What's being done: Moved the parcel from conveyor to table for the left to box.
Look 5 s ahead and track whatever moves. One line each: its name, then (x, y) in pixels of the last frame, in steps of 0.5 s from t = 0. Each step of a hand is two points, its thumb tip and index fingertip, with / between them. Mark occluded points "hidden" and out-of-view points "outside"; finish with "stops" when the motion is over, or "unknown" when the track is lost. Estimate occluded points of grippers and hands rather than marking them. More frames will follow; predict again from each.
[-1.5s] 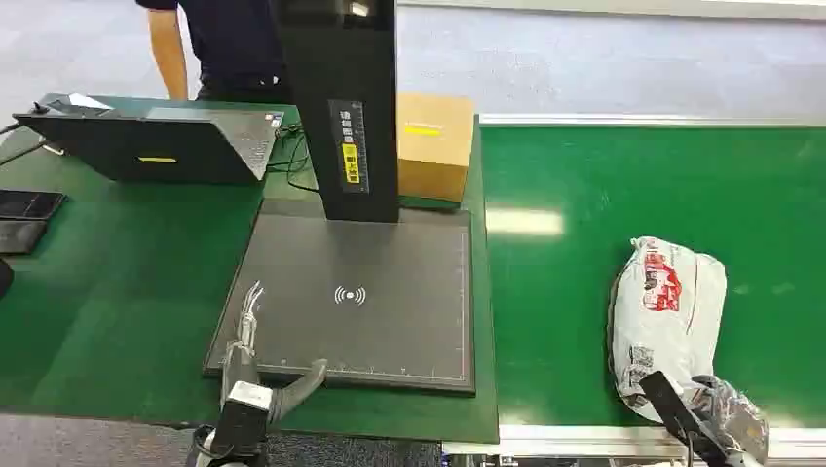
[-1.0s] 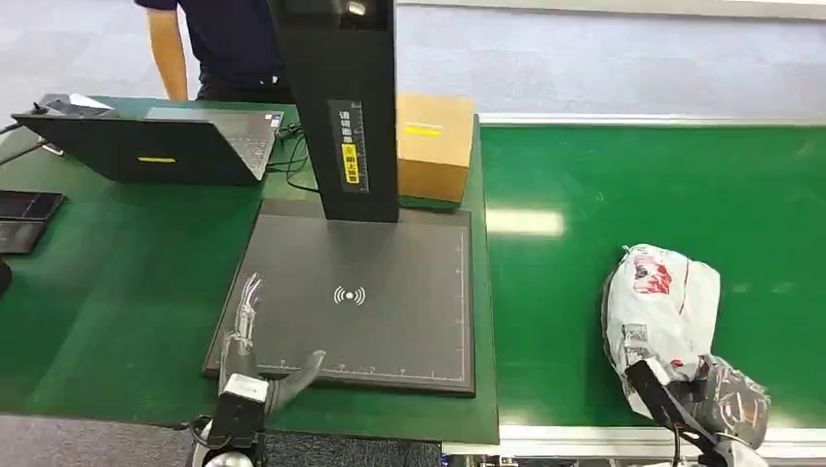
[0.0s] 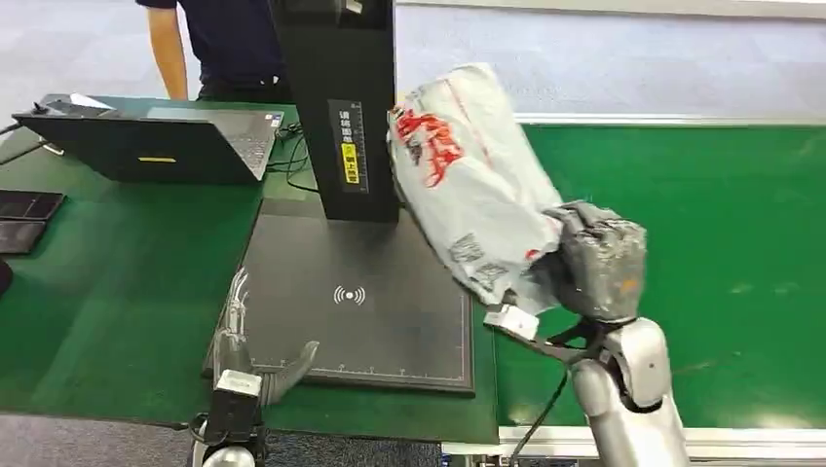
white plastic parcel with red print: (480, 191) (426, 235) (371, 278) (342, 307) (353, 313) (363, 319) (365, 320) (364, 319) (357, 325) (350, 331) (347, 330)
left robot hand: (316, 342)/(245, 268) (311, 344)/(238, 270) (305, 347)/(230, 272) (308, 342)/(236, 264) (321, 325)/(261, 240) (335, 308)/(287, 216) (364, 304)/(372, 228) (375, 310)/(410, 250) (368, 293)/(387, 255) (293, 244)/(289, 226) (119, 173)/(103, 164)
right robot hand: (530, 266)/(545, 213) (467, 301)/(470, 246) (403, 336)/(396, 278) (388, 359)/(390, 295) (447, 363)/(486, 287) (505, 367)/(582, 279) (535, 368)/(625, 283) (543, 364)/(633, 282) (540, 361)/(629, 280) (535, 360)/(622, 279) (525, 359)/(613, 276)

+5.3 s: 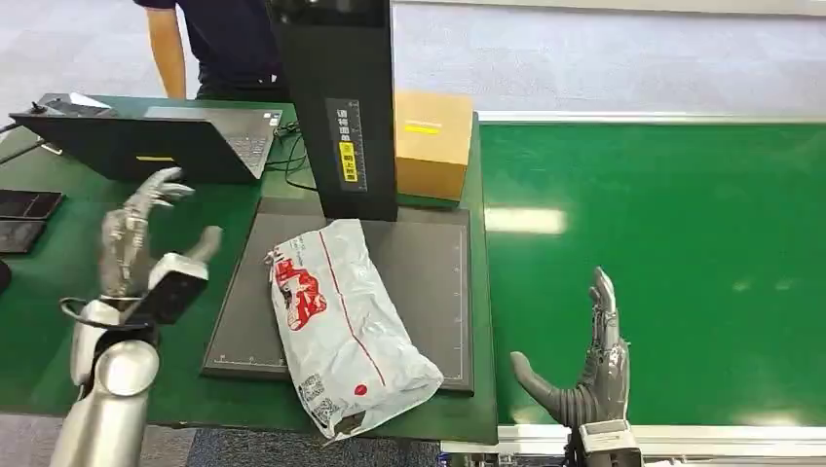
white plastic parcel with red print: (347, 330) (347, 330) (347, 329) (342, 319) (332, 311) (334, 306) (333, 306) (332, 307) (332, 308) (333, 304) (326, 289)
left robot hand: (216, 230)/(192, 191) (340, 315)/(360, 239) (363, 340)/(402, 273) (356, 326)/(395, 268) (354, 301)/(368, 269) (346, 282)/(362, 250) (330, 252)/(344, 224) (315, 266)/(336, 222) (310, 297)/(336, 248) (314, 298)/(343, 252) (309, 291)/(327, 254)

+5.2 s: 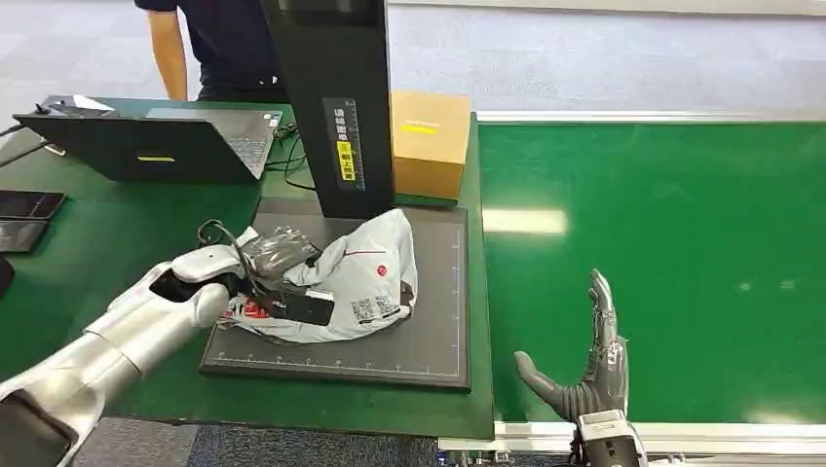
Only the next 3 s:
white plastic parcel with red print: (323, 283) (310, 228) (240, 173) (120, 167) (0, 161) (26, 249) (33, 285)
left robot hand: (307, 288)/(320, 255) (287, 243)/(296, 206) (225, 199)/(222, 159) outside outside (52, 161)/(0, 148) (155, 208)/(94, 164)

